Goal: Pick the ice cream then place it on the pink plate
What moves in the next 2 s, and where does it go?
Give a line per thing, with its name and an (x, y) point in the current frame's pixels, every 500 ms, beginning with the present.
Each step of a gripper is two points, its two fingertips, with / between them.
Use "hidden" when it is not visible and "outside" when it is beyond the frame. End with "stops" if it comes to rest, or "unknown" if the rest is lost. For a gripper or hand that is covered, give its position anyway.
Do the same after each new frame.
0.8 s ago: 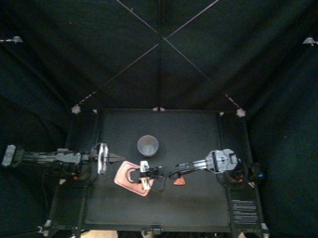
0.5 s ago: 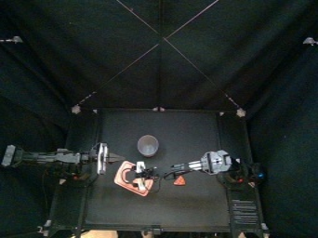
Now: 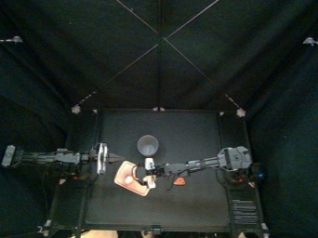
right gripper: (134, 166)/(137, 181) (156, 160)/(158, 175) (177, 156)/(179, 171) (188, 155)/(189, 170) (187, 156)/(189, 170)

